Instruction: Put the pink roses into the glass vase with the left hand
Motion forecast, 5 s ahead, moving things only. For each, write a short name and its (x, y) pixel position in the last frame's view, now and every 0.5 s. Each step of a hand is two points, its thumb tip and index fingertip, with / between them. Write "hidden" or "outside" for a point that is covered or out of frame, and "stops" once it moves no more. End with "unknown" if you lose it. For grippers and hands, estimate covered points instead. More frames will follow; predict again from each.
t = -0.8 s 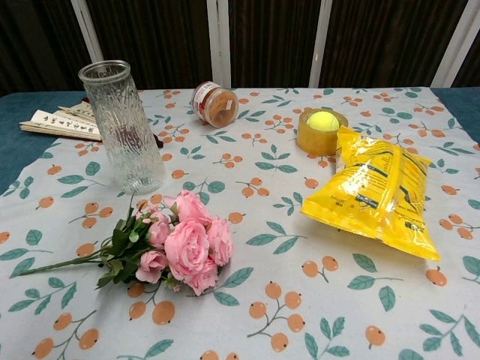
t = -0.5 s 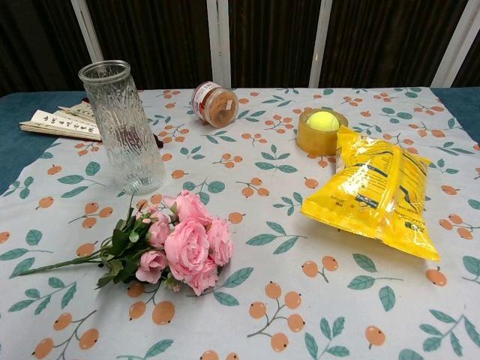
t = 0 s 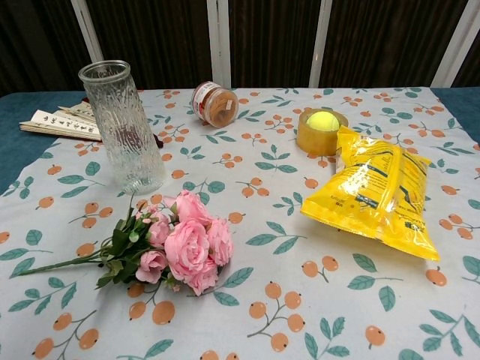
pink rose bouquet: (156, 246) (156, 246) (156, 246) (156, 246) (157, 246) (157, 245) (158, 219) (171, 159) (173, 56) (118, 0) (96, 0)
left robot hand: outside outside (67, 280)/(99, 185) (122, 267)/(149, 172) (138, 283)/(163, 191) (145, 279)/(176, 197) (154, 256)/(173, 180) (162, 203)/(174, 133) (165, 151)/(177, 84) outside outside

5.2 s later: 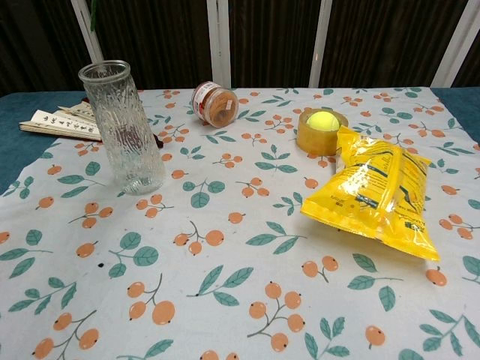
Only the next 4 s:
pink rose bouquet: (94, 0) (98, 0) (100, 0) (92, 6) (94, 34) (84, 43) stops
left robot hand: outside outside outside outside (79, 37)/(77, 10) (49, 58)/(49, 22) outside outside outside

